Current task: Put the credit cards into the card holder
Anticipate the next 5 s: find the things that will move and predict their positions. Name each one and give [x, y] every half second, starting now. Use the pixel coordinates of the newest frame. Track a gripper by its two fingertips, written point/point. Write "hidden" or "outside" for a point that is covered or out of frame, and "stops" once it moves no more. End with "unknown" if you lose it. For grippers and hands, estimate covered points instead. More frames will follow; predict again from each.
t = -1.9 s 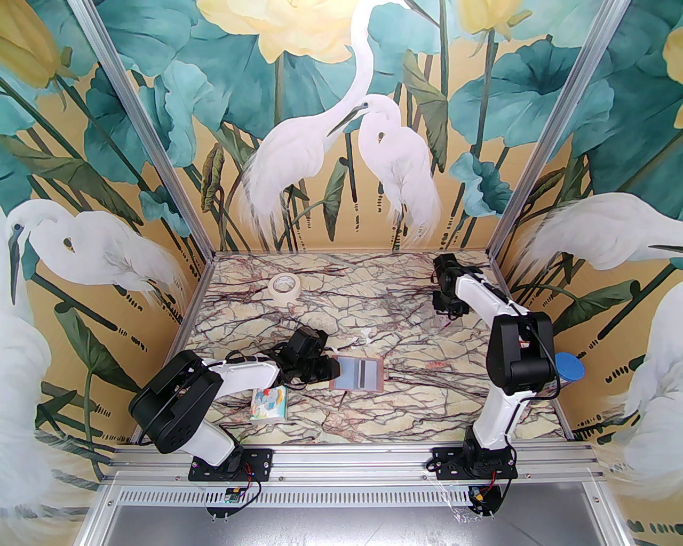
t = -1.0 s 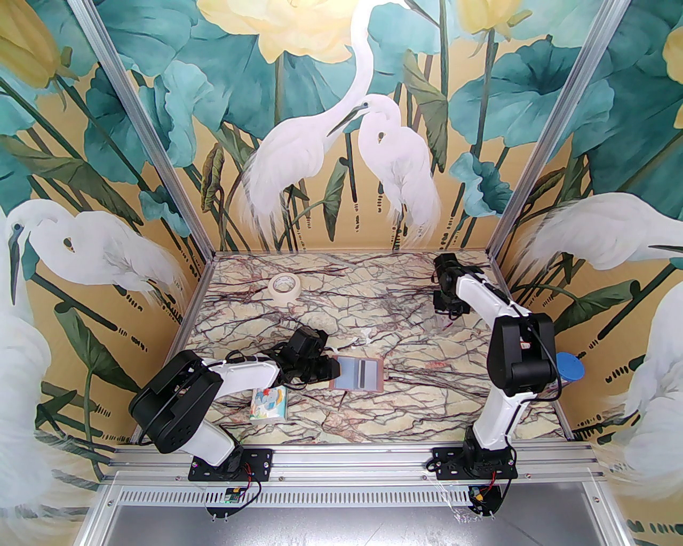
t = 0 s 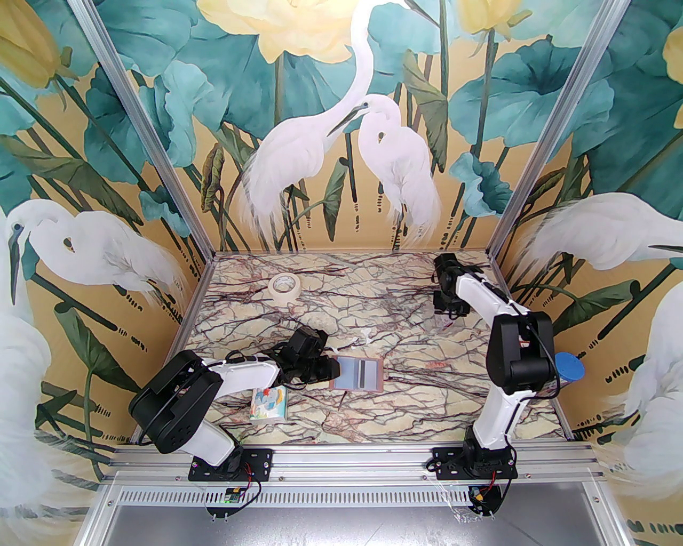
pale pink credit card: [443, 314] [443, 314] [443, 314] [443, 314] [444, 314] [445, 314] [445, 313] [436, 308] [409, 307] [378, 320] [366, 332]
left gripper: [337, 373]/[337, 369] [337, 373]/[337, 369] [337, 373]/[337, 369] [337, 373]/[337, 369] [337, 373]/[337, 369] [337, 373]/[337, 369] [337, 373]/[337, 369] [337, 369]/[336, 364] [340, 357]/[336, 349] [347, 347]/[341, 337] [354, 344]/[348, 332]
right gripper: [438, 311]/[443, 308] [438, 312]/[444, 309] [438, 312]/[444, 309] [439, 312]/[444, 309] [441, 311]/[444, 309] [442, 310]/[444, 308] [442, 309]/[444, 307] [436, 309]/[438, 306] [415, 315]/[415, 311] [387, 327]/[387, 324] [375, 336]/[376, 333]

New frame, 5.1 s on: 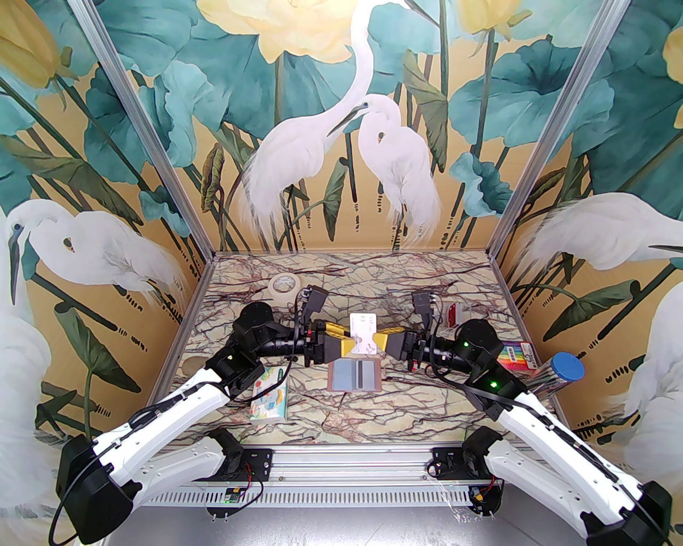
pale pink credit card: [364, 334] [363, 338] [363, 349] [363, 354] [362, 356] [363, 358] [364, 359] [364, 359] [364, 359] [367, 356] [370, 352]
left gripper: [355, 343]/[349, 331] [357, 345]/[354, 340] [357, 354]/[355, 351] [357, 358]/[355, 355] [357, 360]/[355, 357] [357, 362]/[355, 359] [357, 363]/[355, 359] [357, 363]/[355, 359] [357, 363]/[354, 358] [345, 358]/[342, 353] [332, 353]/[329, 348]
right gripper: [372, 338]/[374, 335] [372, 343]/[374, 340] [376, 355]/[377, 346] [377, 359]/[378, 349] [375, 361]/[377, 351] [371, 362]/[374, 355] [370, 362]/[372, 357] [371, 362]/[372, 358] [371, 362]/[372, 358] [373, 357]/[374, 354] [376, 353]/[376, 350]

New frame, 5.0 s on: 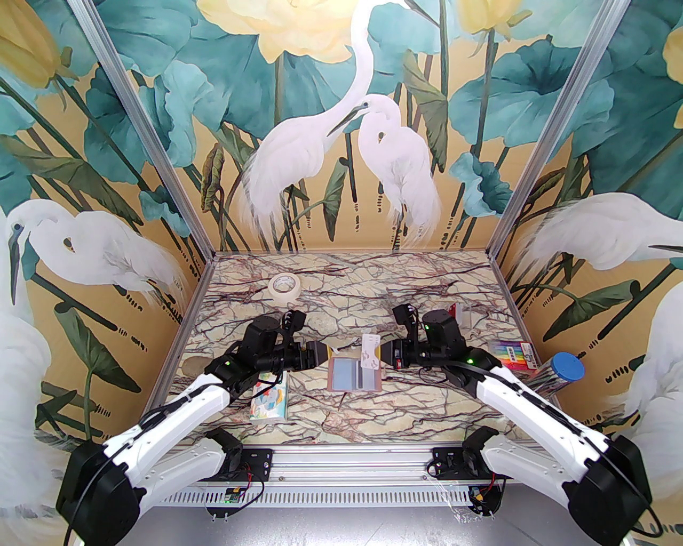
pale pink credit card: [370, 352] [369, 360] [366, 370] [365, 373] stops
left gripper: [332, 353]/[329, 348] [333, 362]/[330, 357] [334, 371]/[333, 367] stops
right gripper: [376, 353]/[376, 350] [375, 360]/[375, 356] [371, 366]/[371, 363] [367, 370]/[367, 367] [365, 368]/[365, 365] [365, 368]/[365, 364] [365, 367]/[365, 364] [365, 367]/[365, 364] [364, 369]/[364, 366] stops

